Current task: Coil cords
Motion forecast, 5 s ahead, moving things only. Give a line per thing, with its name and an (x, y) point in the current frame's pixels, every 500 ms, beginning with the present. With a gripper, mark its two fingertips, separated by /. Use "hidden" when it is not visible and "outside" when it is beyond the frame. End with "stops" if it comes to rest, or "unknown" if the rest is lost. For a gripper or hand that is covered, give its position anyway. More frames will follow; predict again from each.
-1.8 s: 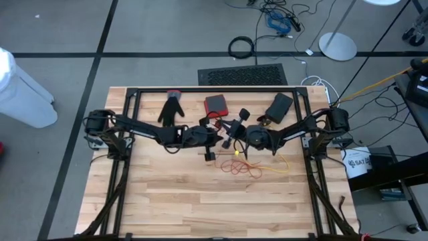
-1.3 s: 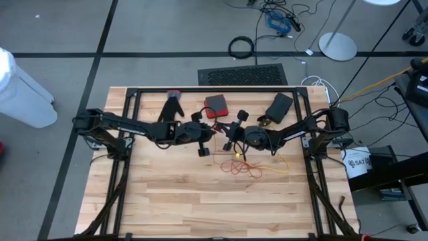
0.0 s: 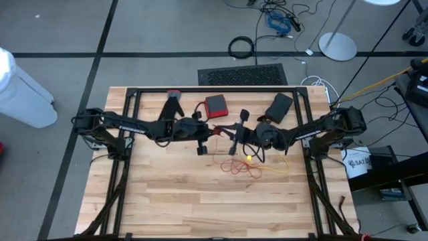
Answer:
red cord spool: (217, 131) (218, 126) (219, 125) (219, 124) (220, 123) (221, 121) (221, 118) (218, 120) (214, 120) (210, 120) (209, 122)
robot's left gripper: (216, 132)/(216, 133) (216, 128)/(217, 130) (217, 132)/(218, 133) (219, 135)/(220, 137) (219, 137)/(220, 138) (221, 139)/(221, 139) (228, 140)/(228, 140) (228, 139)/(228, 139) (227, 137)/(227, 137) (231, 138)/(231, 138) (230, 140)/(230, 140)
robot's right gripper: (218, 127)/(218, 127) (221, 120)/(221, 120) (223, 118)/(223, 118) (223, 118)/(223, 118) (224, 118)/(224, 118) (224, 118)/(224, 118) (224, 113)/(224, 113) (221, 116)/(221, 116) (218, 116)/(218, 116) (214, 115)/(214, 115) (212, 118)/(212, 118)

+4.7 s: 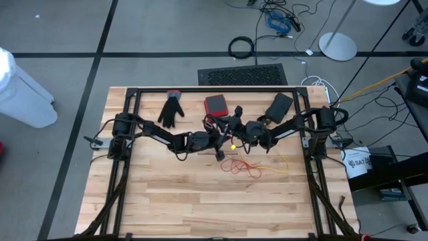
robot's left gripper: (231, 138)/(231, 138) (229, 141)/(229, 141) (228, 140)/(228, 140) (226, 138)/(226, 138) (225, 138)/(225, 138) (225, 137)/(225, 137) (224, 136)/(224, 136) (224, 135)/(224, 135) (224, 134)/(224, 134) (225, 134)/(225, 134) (220, 129)/(220, 129)

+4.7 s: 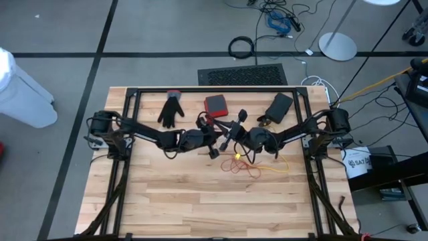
red cord spool: (209, 120) (209, 122) (211, 121) (212, 121) (213, 124) (214, 128) (213, 131) (214, 133) (215, 135) (217, 137) (218, 139)
thin red cord: (239, 165) (237, 162) (236, 161) (236, 161) (234, 159) (231, 157) stops
robot's left gripper: (224, 133)/(224, 133) (219, 130)/(219, 130) (216, 130)/(216, 130) (217, 131)/(217, 131) (219, 130)/(219, 130) (208, 124)/(208, 124) (203, 123)/(203, 123) (206, 128)/(206, 128) (213, 131)/(213, 132) (219, 136)/(219, 137) (219, 144)/(219, 145)
robot's right gripper: (215, 120)/(216, 120) (215, 122)/(215, 122) (217, 121)/(217, 121) (219, 120)/(219, 120) (219, 122)/(219, 122) (220, 127)/(220, 127) (220, 130)/(220, 130) (220, 132)/(220, 132) (222, 133)/(222, 133) (223, 135)/(223, 135) (225, 138)/(225, 138)

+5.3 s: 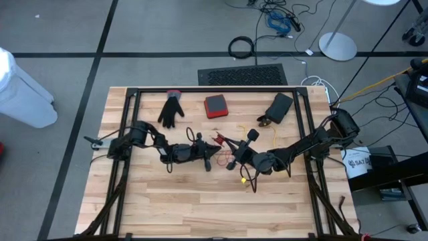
robot's left gripper: (221, 147)/(221, 148) (220, 148)/(221, 149) (220, 148)/(221, 149) (221, 148)/(221, 149) (223, 149)/(224, 150) (222, 146)/(222, 148) (221, 148)/(221, 149) (221, 144)/(223, 150) (219, 137)/(221, 143) (216, 134)/(217, 140) (216, 133)/(217, 141)

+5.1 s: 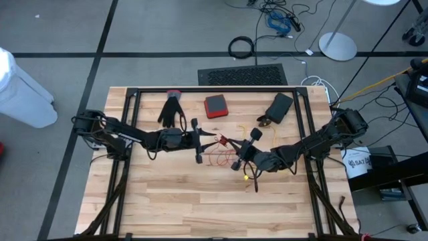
red cord spool: (223, 141) (223, 144) (220, 149) (218, 152) (217, 154) (217, 154) (218, 154) (219, 153) (220, 148) (221, 144) (221, 144)
robot's left gripper: (217, 135)/(218, 142) (216, 135)/(216, 142) (216, 139)/(216, 147) (216, 143)/(215, 150) (215, 142)/(215, 148) (217, 143)/(216, 148) (220, 147)/(220, 150) (220, 147)/(220, 147) (220, 141)/(220, 141) stops
robot's right gripper: (229, 139)/(229, 139) (229, 141)/(229, 141) (225, 147)/(225, 147) (223, 150)/(223, 150) (223, 150)/(223, 150) (221, 152)/(221, 152) (221, 153)/(221, 153) (223, 151)/(223, 150) (237, 151)/(239, 146) (226, 148)/(227, 144) (224, 149)/(225, 145)

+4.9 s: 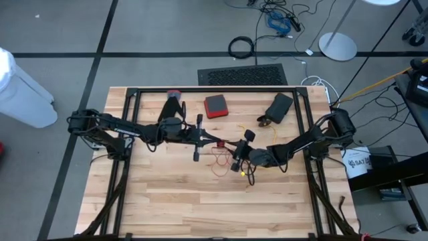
red cord spool: (221, 144) (221, 144) (221, 143) (221, 144) (221, 144) (220, 143) (218, 137) (220, 133) (225, 129) stops
robot's left gripper: (220, 140)/(220, 140) (220, 139)/(220, 139) (220, 139)/(220, 139) (220, 139)/(220, 139) (220, 139)/(220, 139) (220, 139)/(220, 139) (218, 133)/(218, 133) (220, 129)/(220, 129) (224, 125)/(224, 125) (223, 122)/(223, 122) (220, 125)/(220, 125)
robot's right gripper: (225, 146)/(226, 143) (220, 161)/(220, 157) (215, 162)/(216, 158) (214, 159)/(214, 157) (217, 155)/(217, 155) (232, 146)/(232, 146) (228, 145)/(228, 145) (222, 144)/(222, 144) (217, 140)/(217, 140) (219, 137)/(219, 137) (220, 136)/(220, 136)

